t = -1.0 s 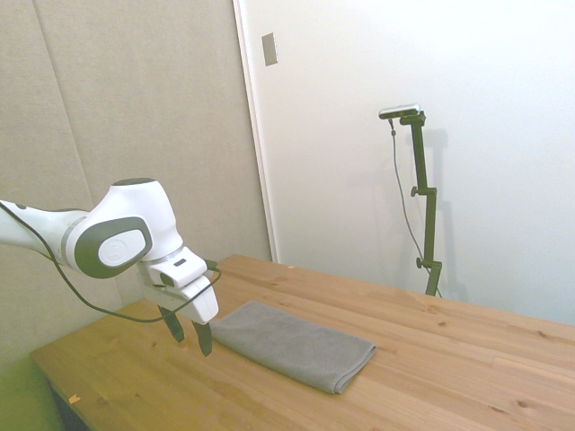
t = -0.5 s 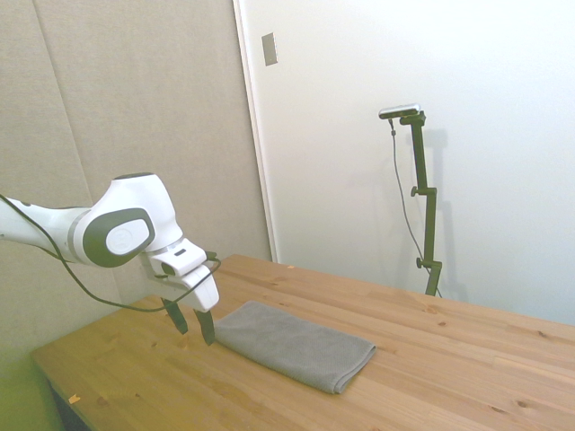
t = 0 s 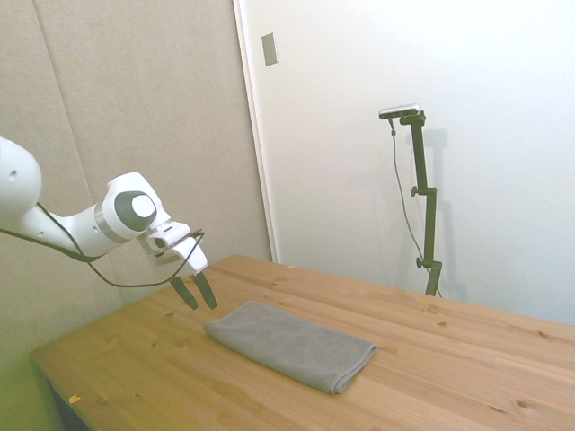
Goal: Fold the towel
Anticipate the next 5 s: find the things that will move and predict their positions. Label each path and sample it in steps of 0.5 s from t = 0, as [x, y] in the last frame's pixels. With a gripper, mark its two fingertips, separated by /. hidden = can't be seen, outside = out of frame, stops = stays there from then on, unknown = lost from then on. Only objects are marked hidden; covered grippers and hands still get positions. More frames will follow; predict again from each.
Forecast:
gray towel: [291, 346] [291, 346] [291, 346] [291, 346] [291, 345] [291, 345] [290, 340] [289, 334] [295, 331] [314, 343] [321, 351]
gripper: [212, 304]/[196, 305] [214, 304]/[201, 309] [218, 315]/[206, 320] [237, 316]/[226, 321] [240, 318]/[227, 321] [235, 321]/[227, 323] [231, 312]/[229, 312] [240, 288]/[240, 288] [264, 278]/[264, 278] [309, 306]/[309, 306] [327, 324]/[327, 324]

